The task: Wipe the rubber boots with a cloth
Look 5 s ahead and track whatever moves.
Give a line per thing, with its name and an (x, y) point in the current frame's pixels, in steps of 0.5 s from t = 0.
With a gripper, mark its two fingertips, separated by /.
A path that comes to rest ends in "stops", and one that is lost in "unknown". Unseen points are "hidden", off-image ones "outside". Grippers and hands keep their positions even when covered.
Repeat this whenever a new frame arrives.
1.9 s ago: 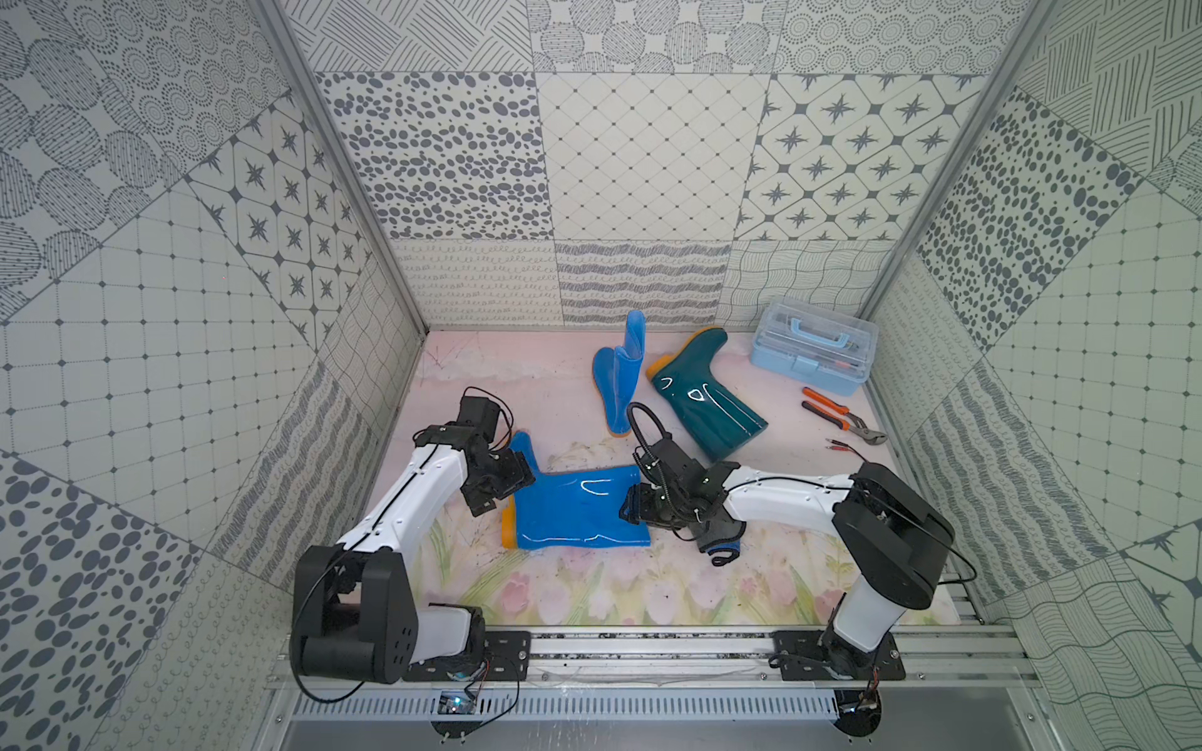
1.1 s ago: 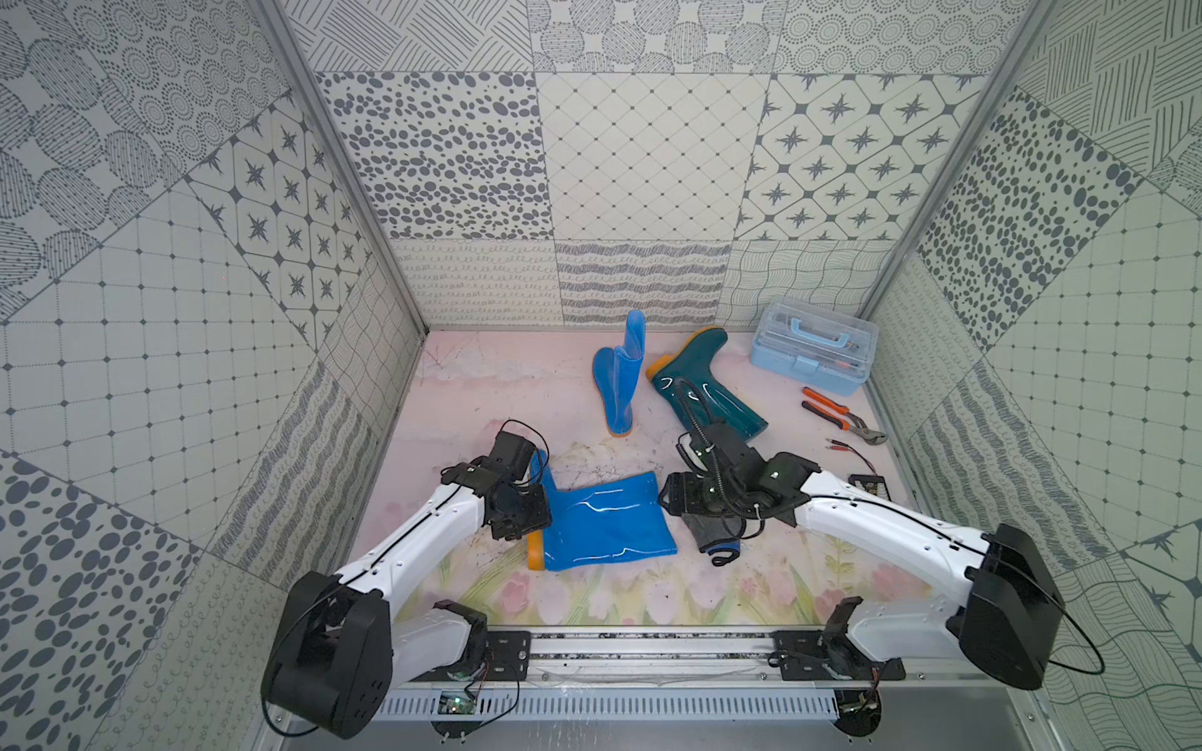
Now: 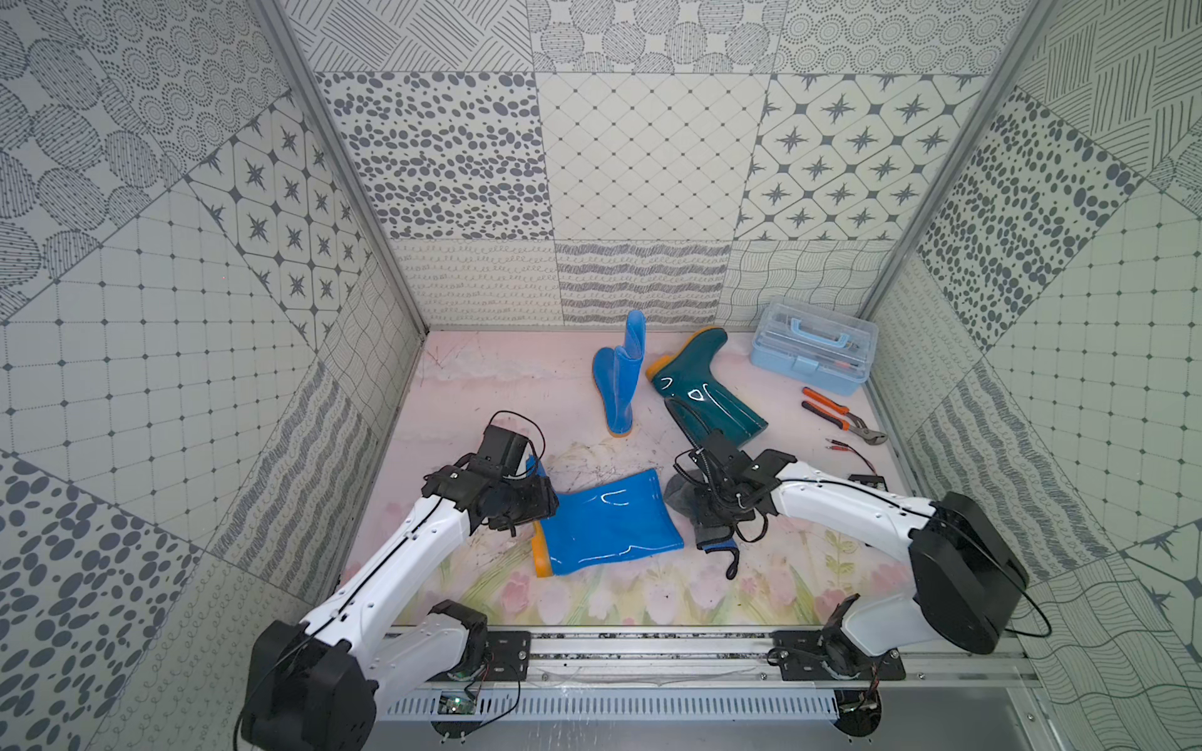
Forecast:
blue rubber boot with orange sole: (601, 520) (601, 522) (602, 522) (621, 526) stops
grey cloth with blue trim: (701, 511) (616, 479) (618, 515) (625, 516) (631, 517) (642, 516) (650, 513) (656, 510) (639, 514) (676, 513) (640, 520)
robot's left gripper: (527, 512)/(557, 503) (527, 532)/(555, 521) (547, 535)/(555, 532) (570, 536)/(580, 535) (562, 546)/(586, 541) (574, 546)/(583, 544) stops
robot's right gripper: (703, 514)/(707, 514) (618, 483)/(622, 482) (625, 529)/(628, 528) (636, 522)/(640, 522) (626, 525)/(630, 525) (611, 532)/(620, 530) (651, 527)/(655, 526) (637, 529)/(642, 528) (640, 532)/(644, 532) (664, 526)/(668, 526) (634, 528)/(638, 528)

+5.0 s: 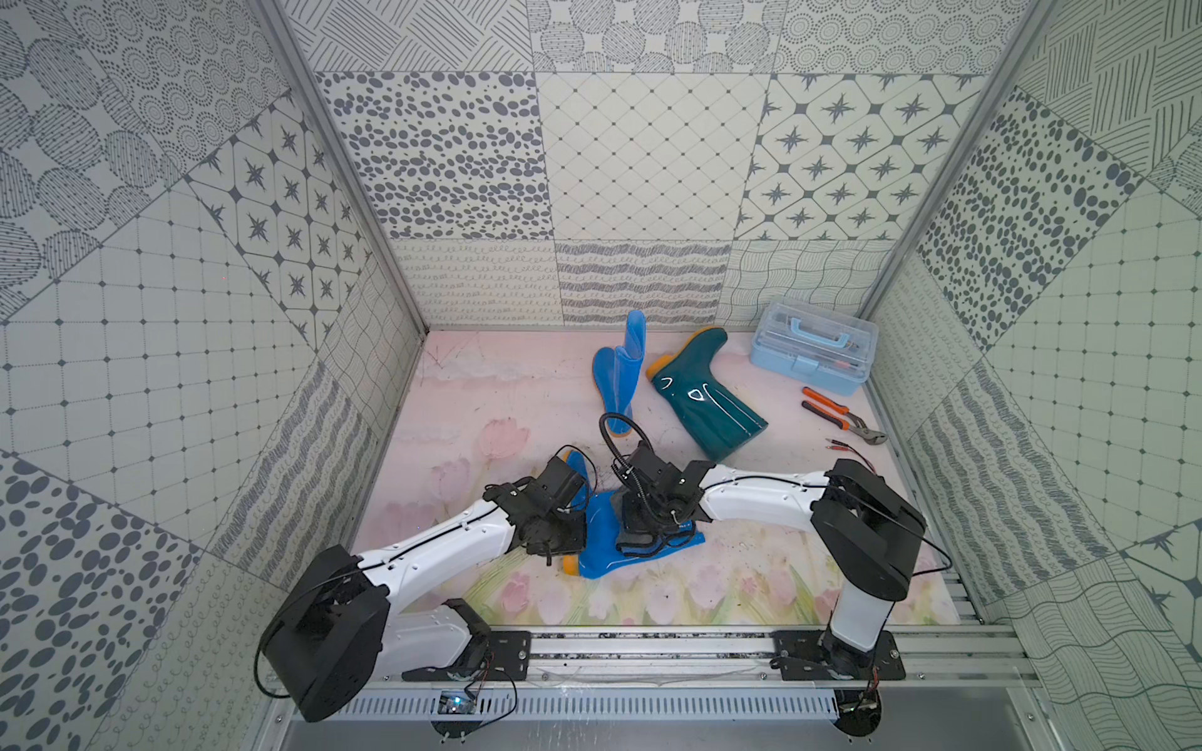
grey cloth with blue trim: (640, 520) (684, 514) (620, 518) (618, 524) (620, 518) (616, 516) (623, 519) (630, 523) (637, 526) (676, 514) (623, 520)
robot's right gripper: (634, 528)/(638, 528) (673, 518)/(678, 518) (605, 530)/(610, 530) (617, 532)/(622, 531) (617, 531)/(621, 531) (620, 531)/(624, 532) (667, 530)/(672, 531) (628, 513)/(633, 513) (636, 534)/(640, 534) (672, 521)/(677, 521) (609, 533)/(614, 532)

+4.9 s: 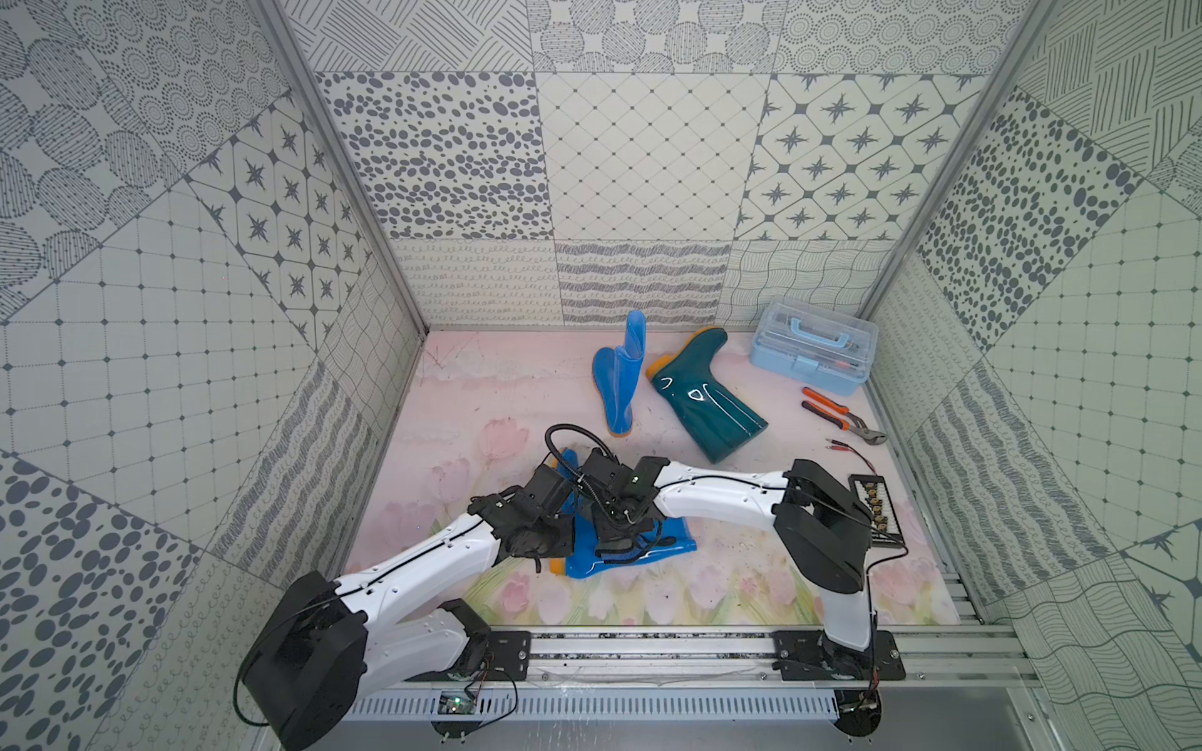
grey cloth with blue trim: (618, 522) (642, 511) (661, 509) (608, 520) (697, 509) (607, 514) (641, 498) (668, 485) (663, 489) (658, 493) (653, 496)
robot's right gripper: (608, 532)/(614, 531) (646, 527)/(651, 527) (652, 518)/(657, 517) (604, 533)/(609, 532) (692, 521)/(697, 522) (604, 525)/(608, 525) (712, 516)/(717, 517) (640, 511)/(645, 511) (586, 554)/(590, 553) (698, 540)/(703, 541) (586, 495)/(591, 496)

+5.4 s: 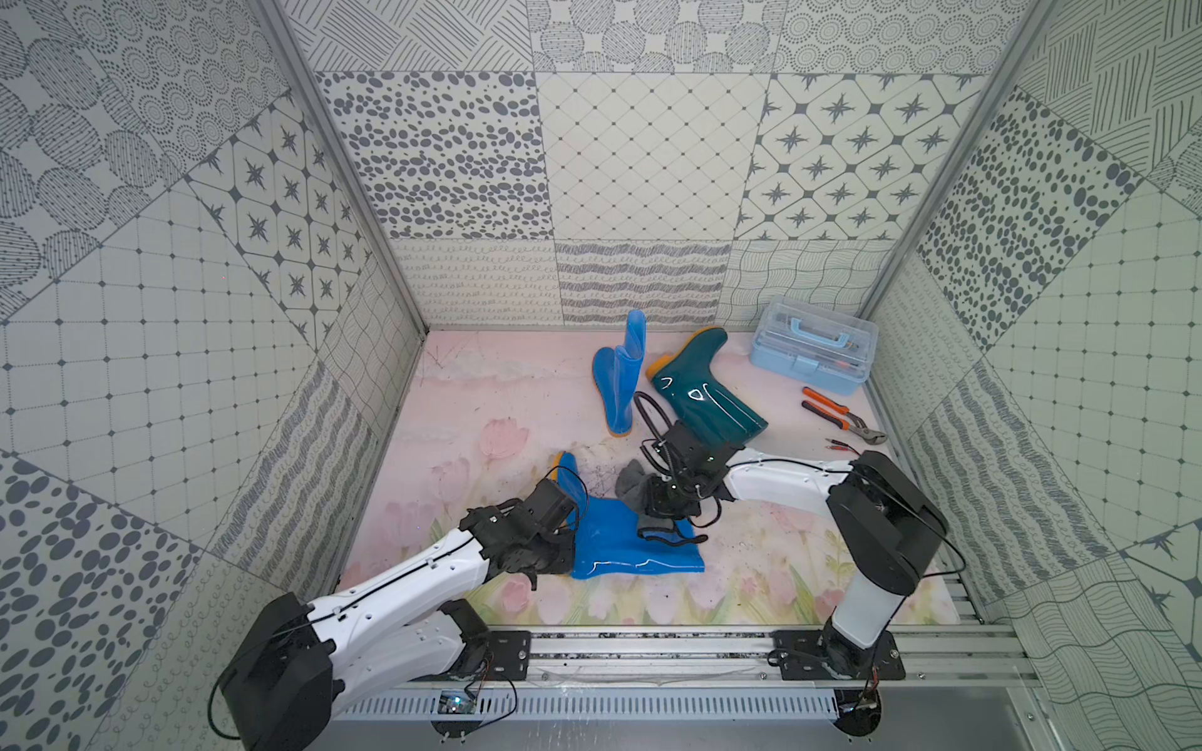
grey cloth with blue trim: (648, 496) (588, 473) (580, 477) (603, 539) (656, 542) (600, 471) (550, 455) (576, 531) (577, 514) (653, 508) (665, 522)
robot's right gripper: (649, 513)/(653, 514) (591, 485)/(596, 485) (579, 492)/(583, 491) (595, 540)/(599, 538) (674, 552)/(678, 552) (589, 479)/(593, 479) (541, 467)/(545, 467) (563, 537)/(568, 536) (591, 529)/(596, 528) (642, 514)/(646, 514) (631, 535)/(636, 533)

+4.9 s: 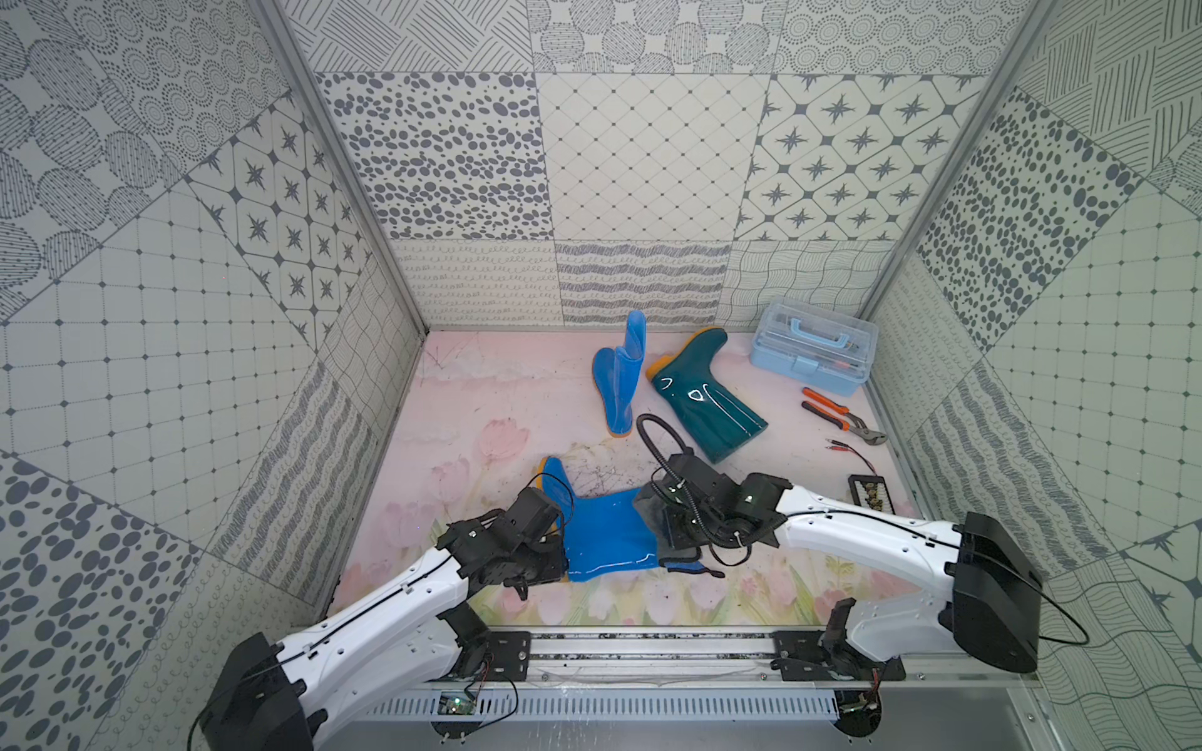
grey cloth with blue trim: (669, 526) (649, 506) (630, 487) (625, 493) (632, 508) (616, 549) (699, 531) (745, 522) (774, 520) stops
robot's left gripper: (554, 566)/(564, 565) (555, 566)/(565, 564) (555, 566)/(565, 564) (556, 566)/(566, 564) (557, 566)/(567, 564) (557, 565)/(568, 564) (557, 560)/(568, 559) (550, 500)/(586, 500) (645, 522)/(674, 552) (683, 542)/(698, 579) (693, 527)/(694, 528)
robot's right gripper: (665, 532)/(670, 531) (615, 564)/(619, 563) (692, 517)/(697, 518) (578, 522)/(582, 521) (665, 521)/(669, 521) (609, 575)/(613, 573) (713, 543)/(718, 544) (779, 492)/(784, 493) (772, 527)/(776, 529) stops

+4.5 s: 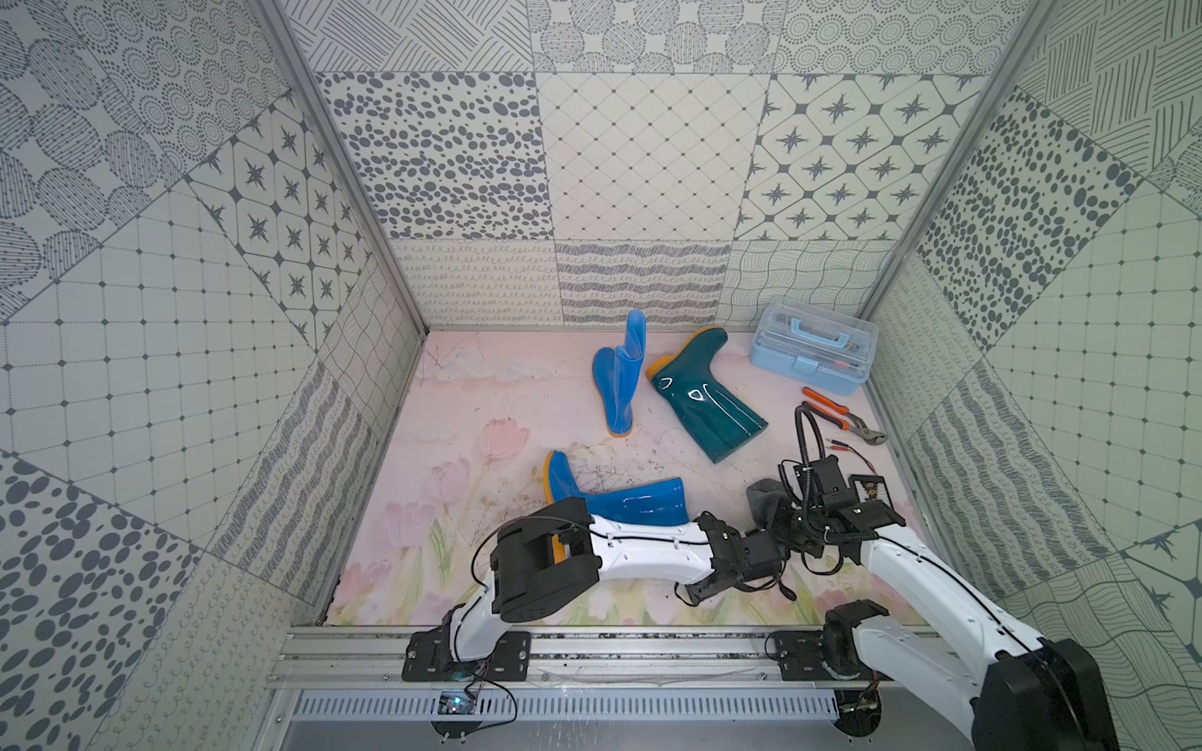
blue rubber boot with orange sole: (616, 516) (633, 509) (672, 507) (696, 511) (625, 513) (601, 514) (578, 514) (575, 503) (554, 509) (579, 516) (612, 521)
grey cloth with blue trim: (772, 514) (774, 518) (779, 518) (775, 511) (746, 502) (726, 506) (707, 510) (698, 506) (694, 507) (699, 505) (705, 503)
robot's left gripper: (684, 540)/(699, 577) (695, 523)/(696, 524) (751, 475)/(752, 477) (740, 467)/(742, 469) (551, 491)/(553, 491) (504, 496)/(505, 496) (487, 513)/(503, 507) (476, 490)/(510, 479) (443, 522)/(493, 500) (532, 511)/(549, 506) (614, 523)/(631, 521)
robot's right gripper: (765, 528)/(770, 530) (765, 527)/(770, 529) (768, 522)/(772, 524) (768, 506)/(772, 509) (733, 520)/(737, 522) (717, 544)/(721, 545) (700, 524)/(704, 525) (695, 520)/(700, 521) (688, 520)/(692, 521) (687, 520)/(691, 521) (701, 514)/(705, 515)

